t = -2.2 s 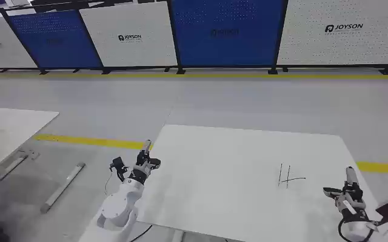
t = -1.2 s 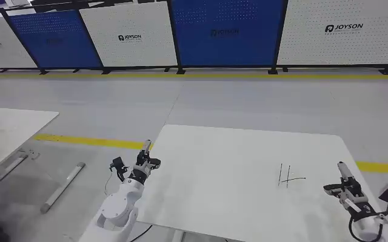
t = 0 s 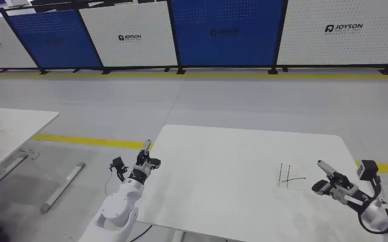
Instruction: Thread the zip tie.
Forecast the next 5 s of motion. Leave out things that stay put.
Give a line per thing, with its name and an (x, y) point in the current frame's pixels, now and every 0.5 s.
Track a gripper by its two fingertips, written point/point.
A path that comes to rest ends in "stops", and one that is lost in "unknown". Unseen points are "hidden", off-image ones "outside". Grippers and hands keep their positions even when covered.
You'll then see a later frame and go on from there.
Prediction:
robot's right gripper: (319, 161)/(314, 184) (323, 147)/(323, 175) (317, 149)/(320, 176) (332, 151)/(337, 177) (318, 152)/(328, 178) (310, 159)/(326, 182) (307, 160)/(322, 183) (312, 167)/(320, 186) (308, 171)/(319, 188) (297, 167)/(311, 184) (295, 166)/(309, 183)

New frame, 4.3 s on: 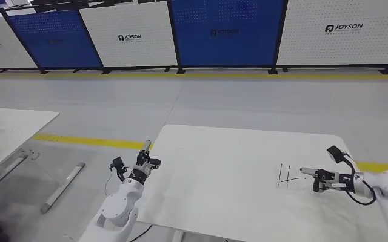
black zip tie: (293, 179) (293, 179) (293, 179) (293, 179) (293, 179) (294, 179) (296, 179) (298, 174) (298, 173) (295, 171) (285, 170)
robot's right gripper: (301, 169)/(313, 186) (295, 166)/(309, 183) (297, 165)/(309, 183) (298, 171)/(306, 183) (298, 172)/(304, 182) (299, 175)/(302, 179) (301, 176)/(301, 177) (304, 171)/(304, 171) (305, 170)/(305, 171) (305, 168)/(305, 168) (299, 168)/(299, 168)

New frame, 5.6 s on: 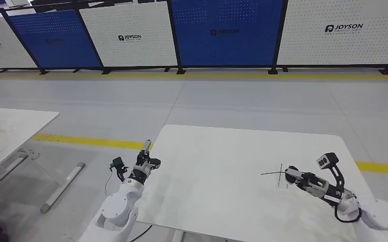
black zip tie: (275, 172) (269, 170) (263, 167) (258, 166) (256, 172) (256, 173) (256, 173) (256, 173) (254, 172) (250, 169) (250, 168)
robot's left gripper: (156, 159)/(148, 139) (156, 159)/(148, 139) (156, 159)/(148, 139) (156, 159)/(148, 139) (156, 159)/(148, 139) (156, 159)/(148, 139) (179, 166)/(181, 149) (190, 174)/(191, 154) (211, 187)/(214, 165) (211, 187)/(214, 165) (225, 188)/(227, 171)
robot's right gripper: (285, 170)/(285, 170) (275, 169)/(274, 169) (272, 169)/(271, 169) (268, 165)/(268, 165) (267, 170)/(267, 170) (265, 171)/(264, 171) (265, 171)/(264, 171) (265, 171)/(264, 171) (265, 171)/(264, 171) (258, 166)/(258, 167) (259, 166)/(258, 167)

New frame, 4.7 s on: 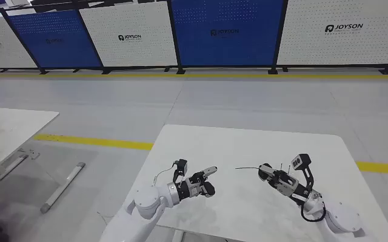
black zip tie: (250, 168) (250, 168) (244, 169) (242, 169) (242, 169) (241, 170) (241, 171) (241, 170) (240, 170) (240, 169) (238, 168)
robot's left gripper: (213, 187)/(216, 166) (225, 188)/(229, 171) (230, 180)/(233, 163) (231, 179)/(234, 163) (240, 178)/(243, 163) (238, 173)/(242, 159) (239, 172)/(241, 159) (241, 167)/(243, 160) (242, 165)/(243, 162) (244, 167)/(244, 167) (244, 168)/(244, 168)
robot's right gripper: (259, 166)/(258, 167) (259, 166)/(258, 167) (251, 168)/(251, 168) stops

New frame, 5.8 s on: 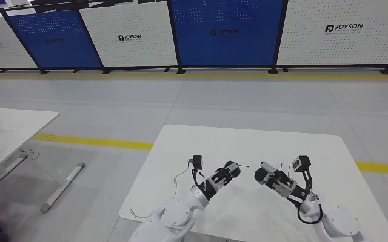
black zip tie: (235, 165) (231, 165) (227, 163) (227, 155) (226, 155) (226, 156) (225, 157) (225, 157) (226, 156) (226, 150) (226, 149)
robot's left gripper: (238, 162)/(238, 162) (230, 162)/(230, 162) (230, 162)/(230, 162) (229, 150)/(229, 150) (229, 151)/(229, 151) (228, 154)/(228, 154) (228, 153)/(228, 153) (228, 155)/(228, 155) (228, 155)/(228, 155) (229, 146)/(229, 146) (228, 146)/(228, 146)
robot's right gripper: (262, 162)/(255, 172) (280, 162)/(264, 177) stops

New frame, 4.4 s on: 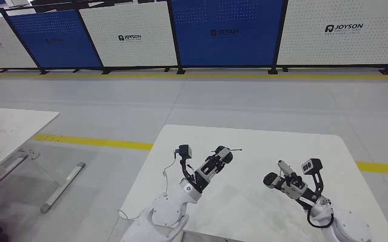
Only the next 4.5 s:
black zip tie: (226, 150) (226, 149) (226, 152) (225, 156) (224, 161) (225, 165) (232, 169) (236, 176) (237, 179) (239, 180)
robot's left gripper: (229, 147)/(229, 147) (228, 146)/(228, 146) (229, 149)/(229, 149) (226, 154)/(226, 154) (226, 163)/(226, 163) (230, 159)/(230, 159) (236, 162)/(236, 162) (239, 174)/(240, 173) (241, 177)/(241, 177) (242, 177)/(242, 177)

